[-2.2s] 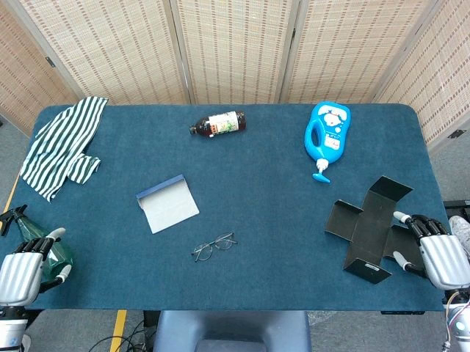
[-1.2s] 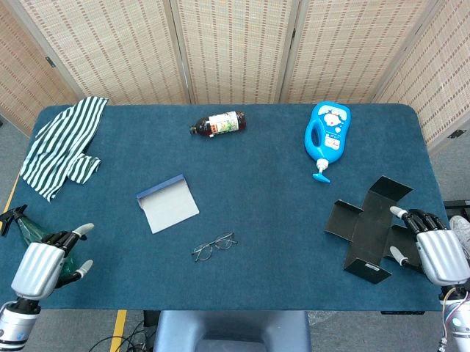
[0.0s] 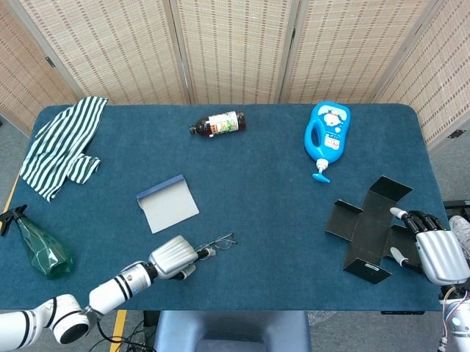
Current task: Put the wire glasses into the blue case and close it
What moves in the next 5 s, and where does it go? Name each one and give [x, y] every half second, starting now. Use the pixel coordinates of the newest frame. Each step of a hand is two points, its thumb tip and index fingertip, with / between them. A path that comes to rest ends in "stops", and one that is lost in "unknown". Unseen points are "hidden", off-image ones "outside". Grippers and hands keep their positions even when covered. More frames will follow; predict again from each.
wire-rimmed glasses: [214, 246] [214, 246] [200, 241] [187, 236] [183, 234] [182, 235] [181, 237] [181, 236] [179, 236] [178, 226] [177, 210]
left robot hand: [194, 267]/[214, 252] [199, 265]/[219, 251] [185, 257]/[202, 242] [176, 248]/[189, 231] [178, 244]/[189, 224] [181, 244]/[192, 224] [182, 243]/[193, 224] [180, 238]/[186, 225] [179, 235]/[183, 225] [176, 228]/[180, 217] [173, 218]/[177, 205]
right robot hand: [392, 249]/[391, 210] [396, 250]/[397, 211] [399, 251]/[400, 212] [401, 252]/[402, 213] [403, 253]/[405, 213] [407, 253]/[410, 214] [408, 254]/[411, 214] stops

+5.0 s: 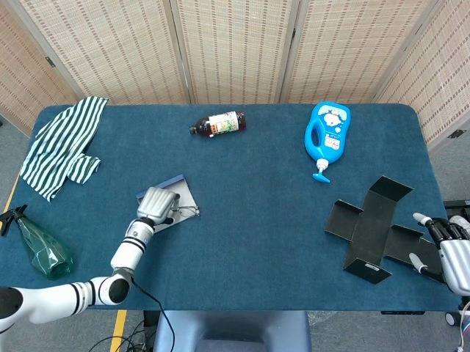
wire-rimmed glasses: [177, 210] [173, 206] [172, 205] [170, 205] [165, 201] [161, 194] stops
left robot hand: [173, 218]/[177, 205] [168, 213]/[173, 196] [172, 214]/[181, 186] [170, 212]/[180, 176] [162, 204]/[169, 167] [160, 200]/[165, 164] [167, 213]/[177, 180] [164, 229]/[176, 196] [160, 234]/[171, 199] [159, 233]/[169, 199] [157, 230]/[164, 194]

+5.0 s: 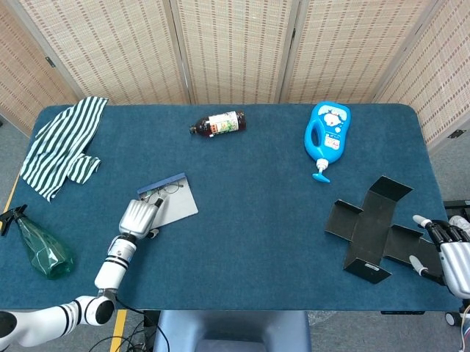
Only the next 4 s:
wire-rimmed glasses: [162, 192] [163, 187] [163, 187] [164, 185] [161, 204] hidden hidden hidden hidden
blue glasses case: [167, 202] [166, 194] [166, 191] [167, 190] [163, 207] [159, 214] [157, 211] stops
left robot hand: [157, 230]/[164, 194] [152, 218]/[155, 190] [155, 209]/[154, 191] [161, 207]/[160, 193] [154, 224]/[155, 208] [147, 223]/[148, 209] [141, 212]/[142, 194] [140, 214]/[145, 188] [146, 219]/[150, 195]

